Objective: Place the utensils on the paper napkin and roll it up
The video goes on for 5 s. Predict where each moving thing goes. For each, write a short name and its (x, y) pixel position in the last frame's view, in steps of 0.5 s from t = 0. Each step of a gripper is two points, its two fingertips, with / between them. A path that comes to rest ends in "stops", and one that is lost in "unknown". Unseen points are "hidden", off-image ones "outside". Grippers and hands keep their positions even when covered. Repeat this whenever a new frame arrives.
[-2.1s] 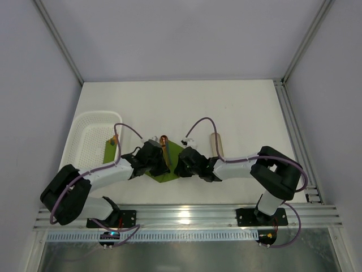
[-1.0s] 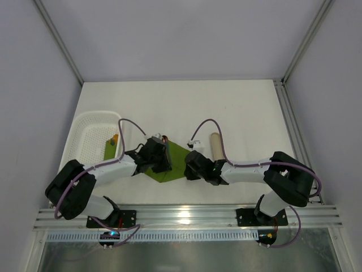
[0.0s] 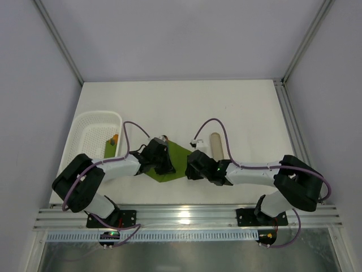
robot's right gripper: (186, 172)/(190, 172) (195, 165)/(203, 166) (187, 168)/(193, 169) (185, 166)/(189, 168) (187, 161)/(192, 162) (181, 166)/(185, 167) (181, 170)/(184, 171) (183, 167)/(185, 168) (177, 170)/(177, 170) (173, 169)/(174, 169) (173, 170)/(174, 170)

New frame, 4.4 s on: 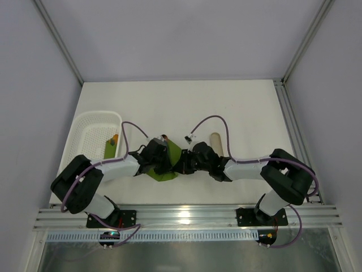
robot's left gripper: (174, 170)/(174, 170) (171, 170)/(171, 170) (165, 173)/(165, 173) (161, 173)/(161, 173) (154, 173)/(154, 173) (149, 170)/(149, 170) (153, 164)/(153, 164) (158, 161)/(158, 161) stops
robot's right gripper: (173, 169)/(173, 169) (173, 170)/(174, 170) (171, 170)/(172, 170) (167, 171)/(168, 171) (163, 172)/(166, 171) (159, 174)/(165, 172) (158, 175)/(165, 172) (159, 175)/(165, 173) (160, 175)/(167, 173) (159, 177)/(164, 175) (160, 180)/(164, 178)

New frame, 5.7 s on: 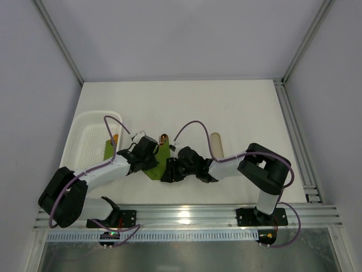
green paper napkin: (158, 162) (158, 162) (159, 162) (159, 161) (160, 161) (161, 160) (163, 160) (164, 159) stops
copper utensils: (165, 152) (166, 152) (166, 152) (167, 151) (168, 151) (169, 150) (171, 150) stops
robot's left gripper: (155, 163)/(155, 163) (154, 164)/(154, 164) (155, 164)/(155, 164) (156, 164)/(156, 164) (157, 159)/(157, 159) (156, 157)/(157, 157) (163, 154)/(163, 154) stops
robot's right gripper: (161, 180)/(165, 179) (164, 169)/(166, 168) (158, 164)/(158, 164) (161, 164)/(161, 164) (162, 163)/(162, 163) (164, 163)/(164, 163) (165, 164)/(165, 164) (169, 170)/(169, 170) (169, 171)/(169, 171) (169, 171)/(169, 171) (171, 165)/(171, 165)

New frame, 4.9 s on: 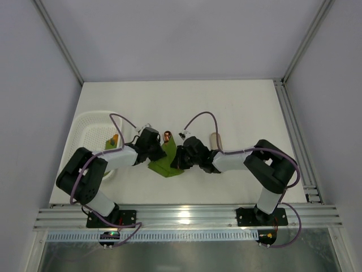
green paper napkin: (166, 159) (166, 159) (166, 159) (167, 159) (167, 159) (167, 159) (167, 159) (169, 159) (172, 157) stops
robot's left gripper: (165, 154)/(165, 154) (165, 155)/(165, 155) (161, 156)/(163, 156) (147, 167)/(153, 164) (148, 171)/(153, 168) (149, 170)/(154, 167) (155, 166)/(156, 166) (159, 164)/(159, 164) (169, 159)/(169, 159) (173, 160)/(173, 160) (178, 158)/(178, 158)
robot's right gripper: (171, 166)/(171, 166) (169, 160)/(169, 160) (169, 161)/(169, 161) (169, 160)/(169, 160) (169, 160)/(169, 160) (169, 160)/(169, 160) (169, 160)/(169, 160) (168, 162)/(168, 162) (169, 165)/(169, 165) (175, 170)/(175, 170) (175, 173)/(175, 173)

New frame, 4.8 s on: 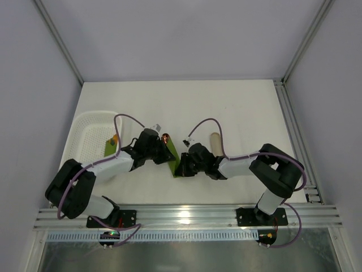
green paper napkin: (173, 157) (178, 156) (181, 158) (185, 159) (187, 158) (188, 157) (189, 156) stops
copper utensils: (173, 151) (178, 151) (181, 152) (183, 152) hidden hidden hidden hidden hidden hidden hidden
robot's left gripper: (175, 158)/(175, 158) (182, 158)/(182, 158) (183, 159)/(183, 159) (190, 158)/(190, 158) (192, 157)/(192, 157) (193, 157)/(193, 157) (195, 155)/(195, 155) stops
robot's right gripper: (175, 174)/(175, 174) (175, 173)/(175, 173) (182, 176)/(182, 176) (189, 177)/(189, 177) (192, 174)/(192, 174) (190, 170)/(190, 170) (193, 169)/(193, 169) (198, 171)/(198, 171) (204, 158)/(204, 158) (206, 154)/(206, 154) (202, 158)/(202, 158)

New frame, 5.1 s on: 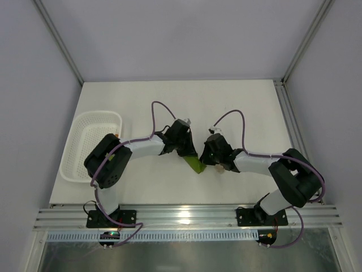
robot's left gripper: (197, 155)/(197, 155) (195, 157)/(195, 157) (195, 157)/(195, 157) (195, 156)/(195, 156) (196, 156)/(196, 156) (191, 152)/(197, 152) (187, 151)/(188, 151) (191, 151)/(191, 151) stops
robot's right gripper: (200, 159)/(200, 159) (194, 164)/(194, 164) (196, 163)/(196, 163) (194, 165)/(194, 165) (196, 167)/(196, 167) (197, 167)/(197, 167) (197, 166)/(197, 166) (197, 166)/(197, 166) (195, 166)/(196, 166) (195, 163)/(201, 163) (191, 165)/(198, 165)

